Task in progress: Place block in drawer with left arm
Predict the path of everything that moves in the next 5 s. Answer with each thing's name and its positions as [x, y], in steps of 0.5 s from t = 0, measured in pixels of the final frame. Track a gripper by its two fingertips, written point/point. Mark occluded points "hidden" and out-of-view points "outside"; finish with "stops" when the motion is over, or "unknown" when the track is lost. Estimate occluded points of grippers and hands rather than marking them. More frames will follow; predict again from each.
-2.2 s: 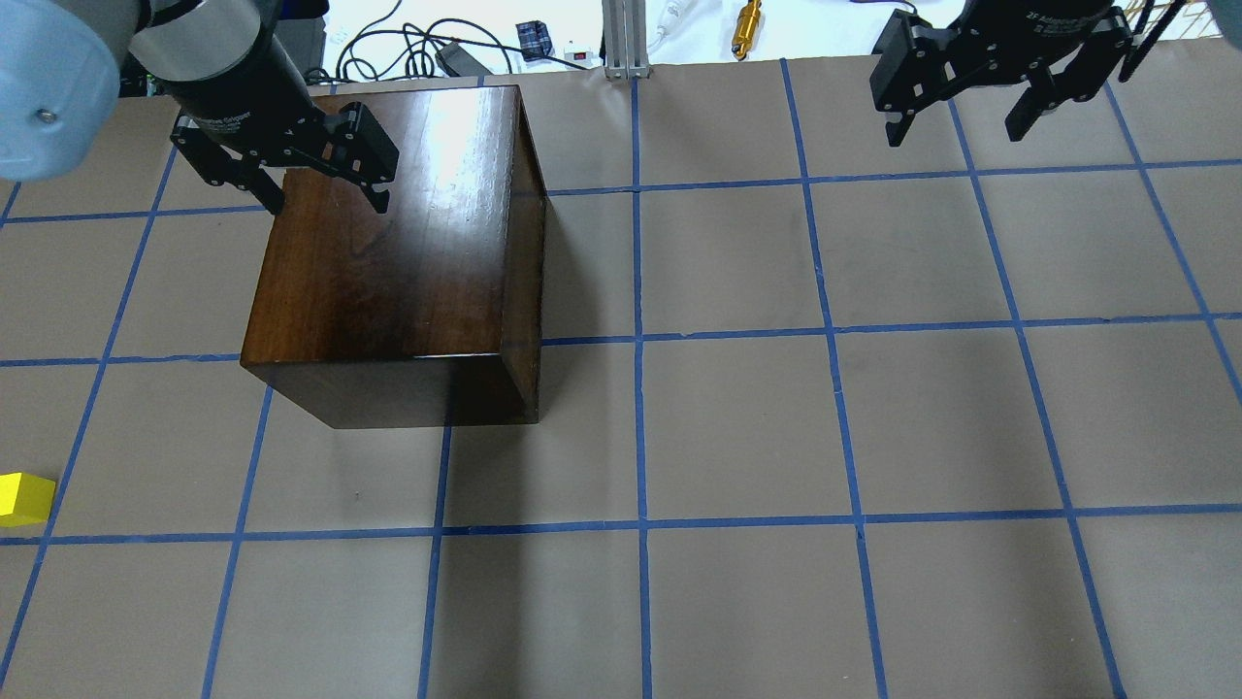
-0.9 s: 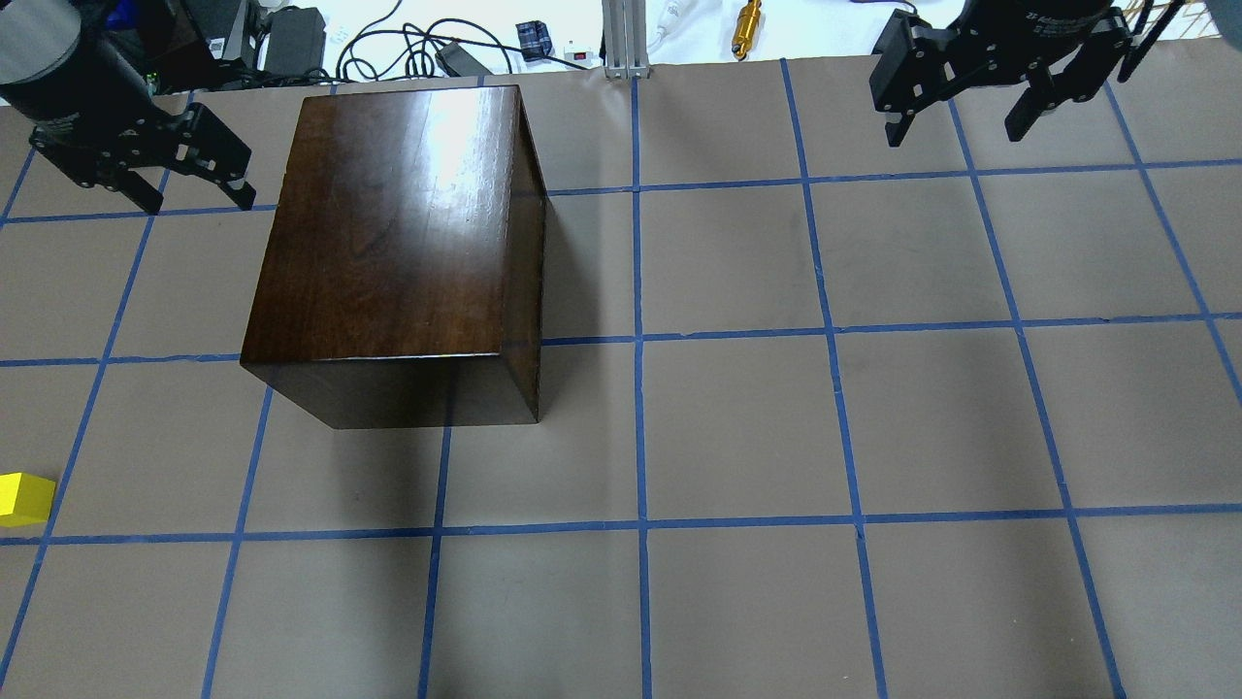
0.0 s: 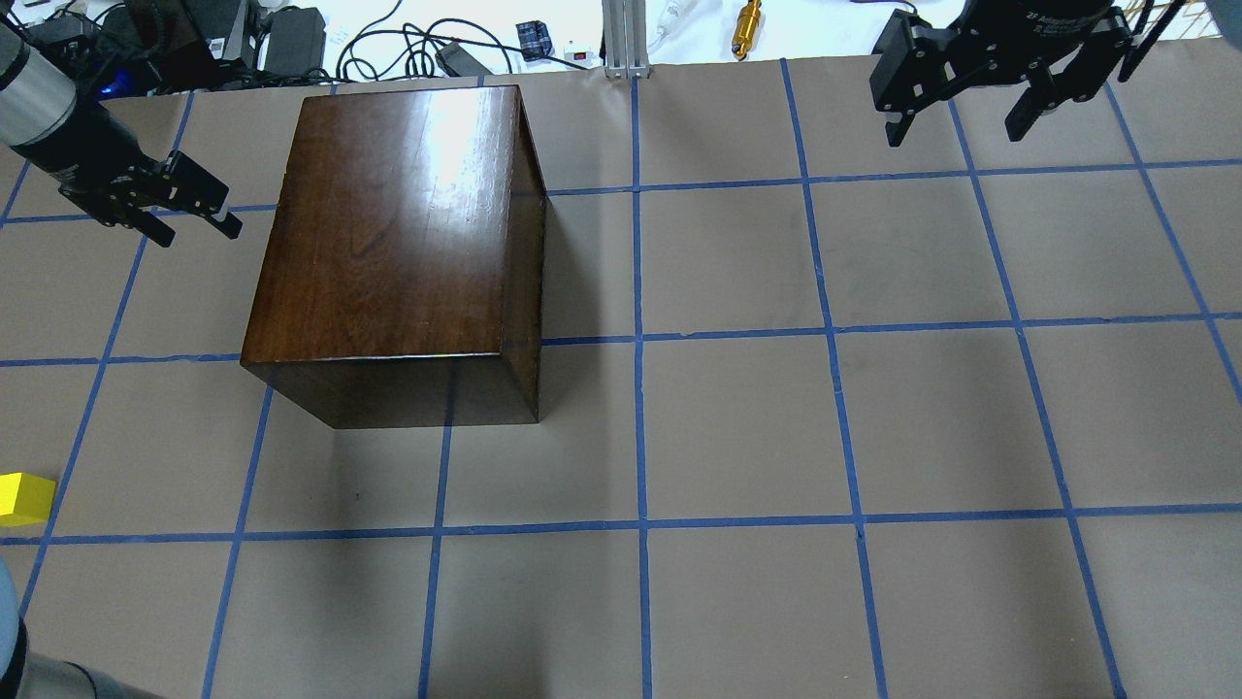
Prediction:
wooden drawer: hidden hidden hidden hidden hidden hidden hidden hidden [353, 250] [344, 251] [326, 253]
left gripper: [167, 243]/[237, 233] [192, 257]/[254, 243] [211, 270]/[266, 252] [214, 276]/[266, 256] [221, 276]/[269, 252] [226, 277]/[273, 251] [232, 277]/[277, 249] [229, 277]/[274, 249] [215, 276]/[260, 250] [205, 276]/[250, 251] [187, 279]/[231, 253]

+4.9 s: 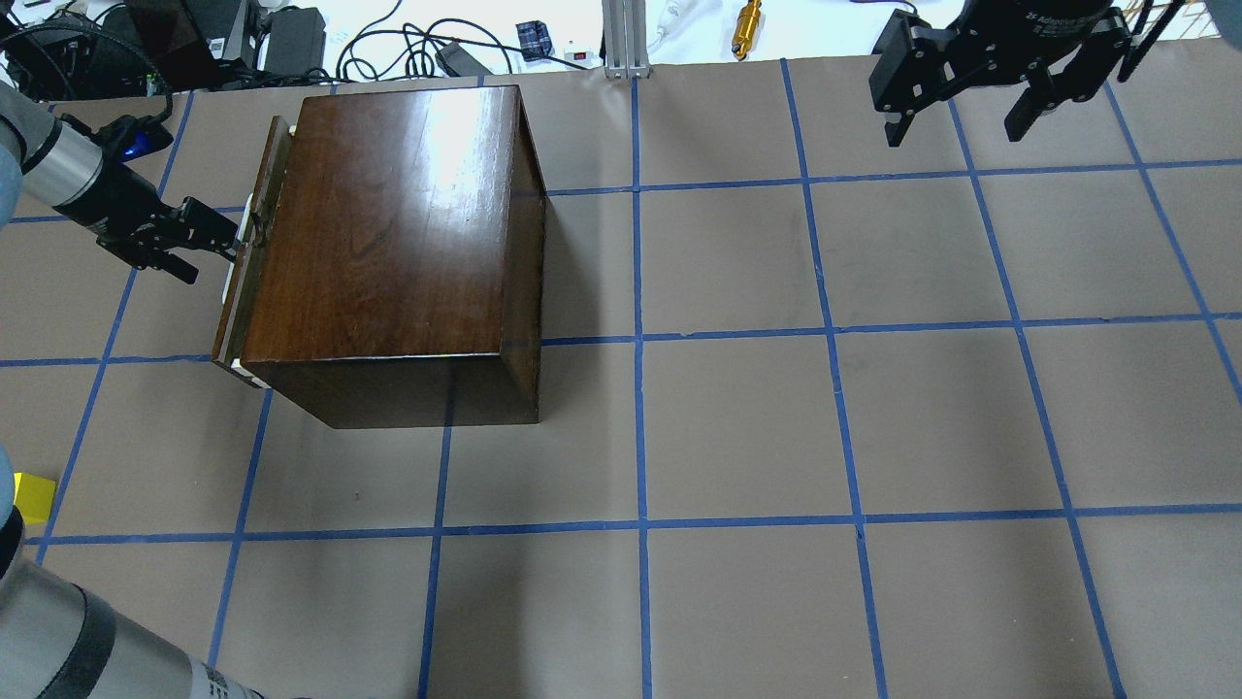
wooden drawer: [332, 252] [309, 255] [296, 257] [278, 260] stops
left gripper: [194, 278]/[237, 252] [168, 284]/[212, 257] [155, 289]/[197, 262] [137, 295]/[176, 268] [118, 301]/[159, 277] [66, 315]/[112, 303] [14, 330]/[66, 329] [0, 404]/[14, 400] outside outside outside

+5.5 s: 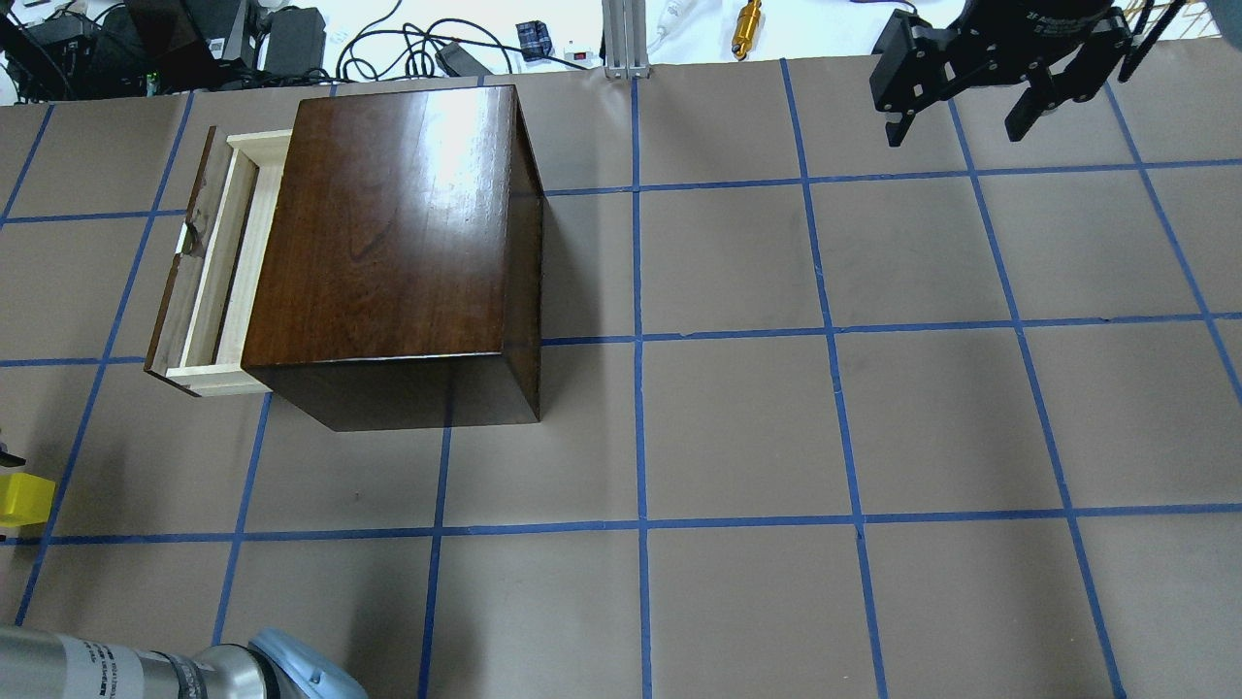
yellow block: [23, 499] [23, 499] [23, 499] [14, 497] hidden hidden [105, 257] [174, 236] [214, 230] [228, 237] [234, 249]
left gripper: [4, 538]/[23, 462] [12, 531]/[30, 468] [17, 522]/[21, 472] [8, 520]/[10, 468] outside outside [100, 282]/[98, 218] [170, 261]/[168, 199] [211, 253]/[211, 194] [228, 261]/[228, 202] [237, 272]/[235, 214]

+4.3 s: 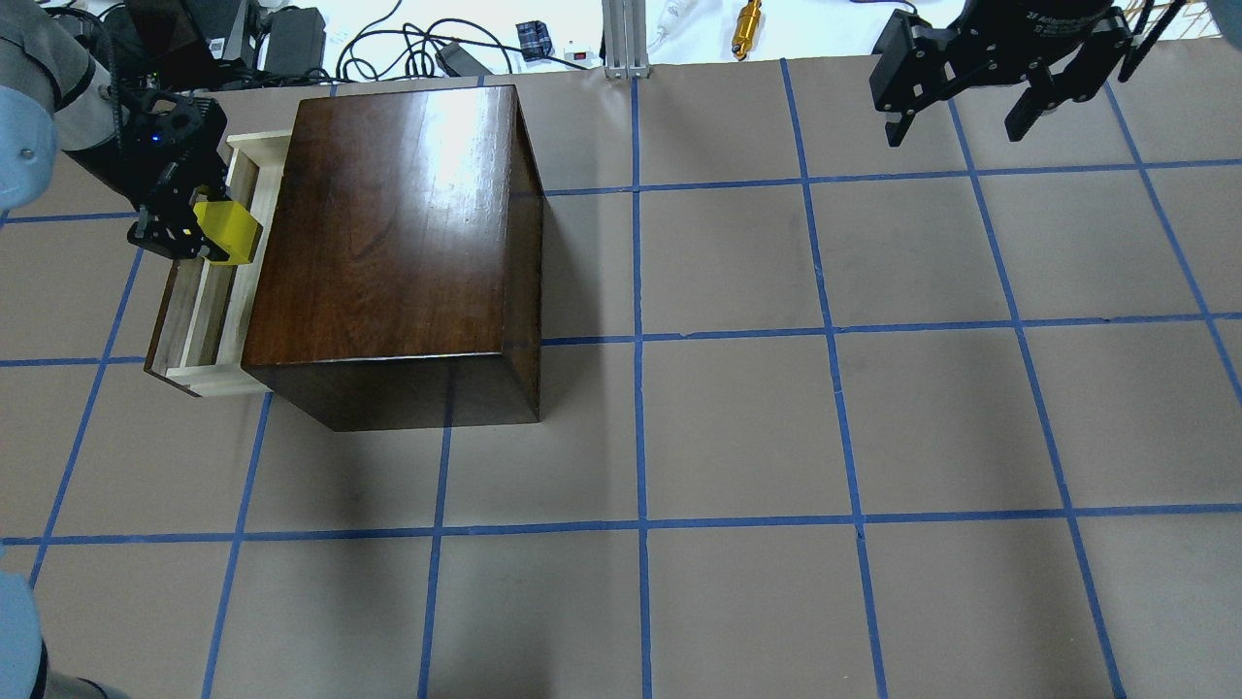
yellow block: [225, 233] [232, 245] [239, 254] [245, 268] stops
left gripper: [225, 256]/[225, 198] [234, 268]/[232, 210] [242, 279]/[241, 219] [235, 283]/[249, 220] [223, 246]/[228, 181] [268, 217]/[249, 185] [324, 204]/[274, 177] [361, 200]/[278, 170] [363, 197]/[262, 185] [369, 201]/[259, 204] [365, 203]/[253, 209]

